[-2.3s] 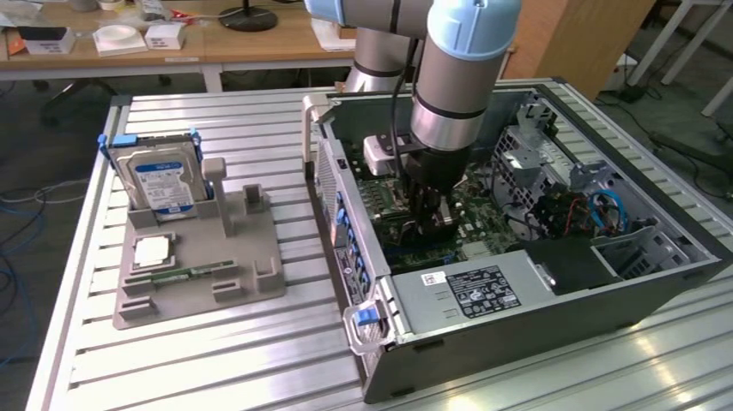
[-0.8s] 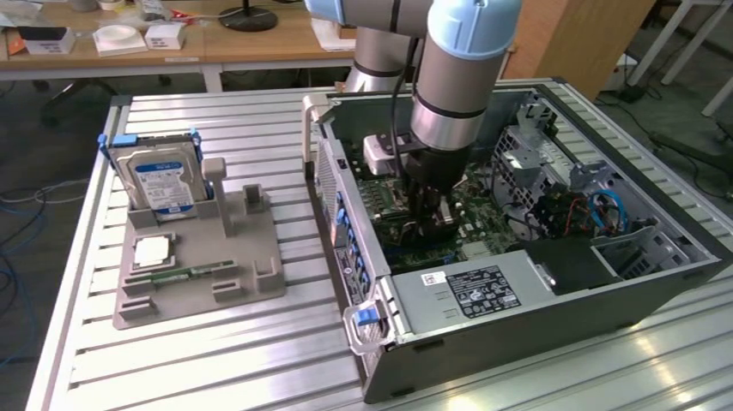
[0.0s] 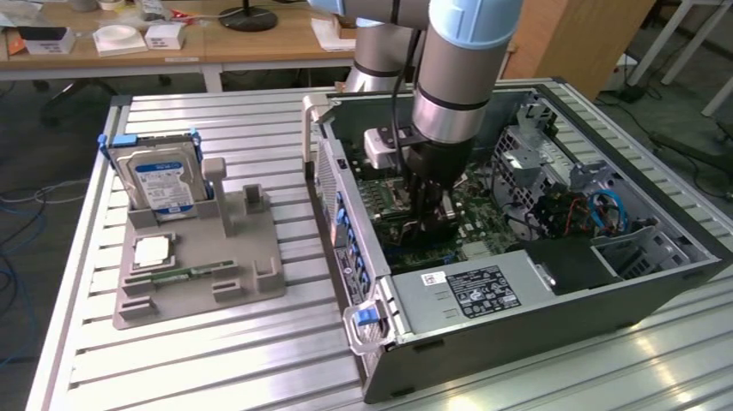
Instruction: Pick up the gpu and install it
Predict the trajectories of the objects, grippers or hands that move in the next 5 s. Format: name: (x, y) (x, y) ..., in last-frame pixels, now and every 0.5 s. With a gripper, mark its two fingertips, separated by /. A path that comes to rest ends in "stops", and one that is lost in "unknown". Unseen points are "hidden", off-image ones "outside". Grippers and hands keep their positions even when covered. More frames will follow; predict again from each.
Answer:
gripper: (415, 223)/(421, 236) (416, 220)/(423, 233) (418, 216)/(425, 229) (420, 212)/(426, 224) (422, 215)/(425, 220) (424, 217)/(424, 217) (424, 217)/(424, 217) (424, 217)/(424, 217) (423, 217)/(423, 217) (415, 218)/(415, 218) (404, 221)/(404, 221)

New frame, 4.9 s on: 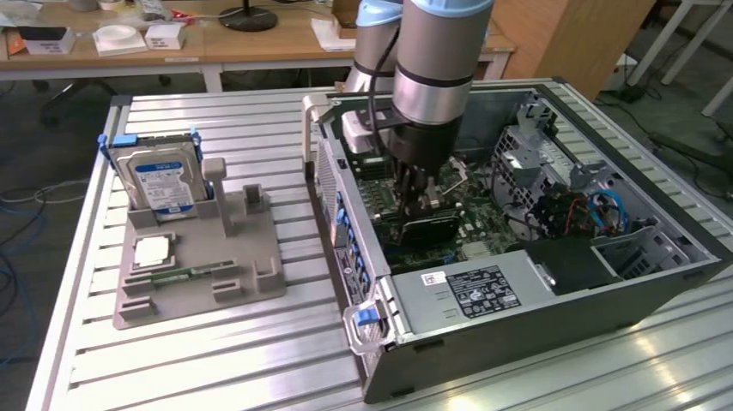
gripper: (406, 220)/(406, 220) (396, 222)/(396, 222) (391, 223)/(391, 223) stops

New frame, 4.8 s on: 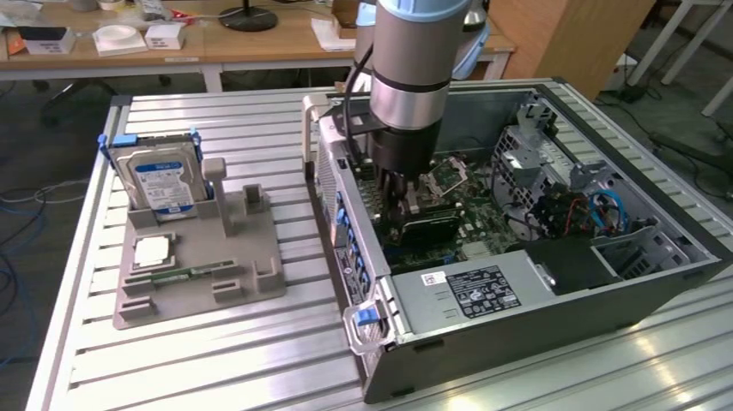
gripper: (390, 225)/(390, 225) (390, 223)/(390, 223) (390, 221)/(390, 221) (391, 219)/(391, 219) (391, 216)/(392, 216) (391, 216)/(391, 216) (384, 217)/(384, 217) (379, 218)/(379, 218) (373, 218)/(373, 218) stops

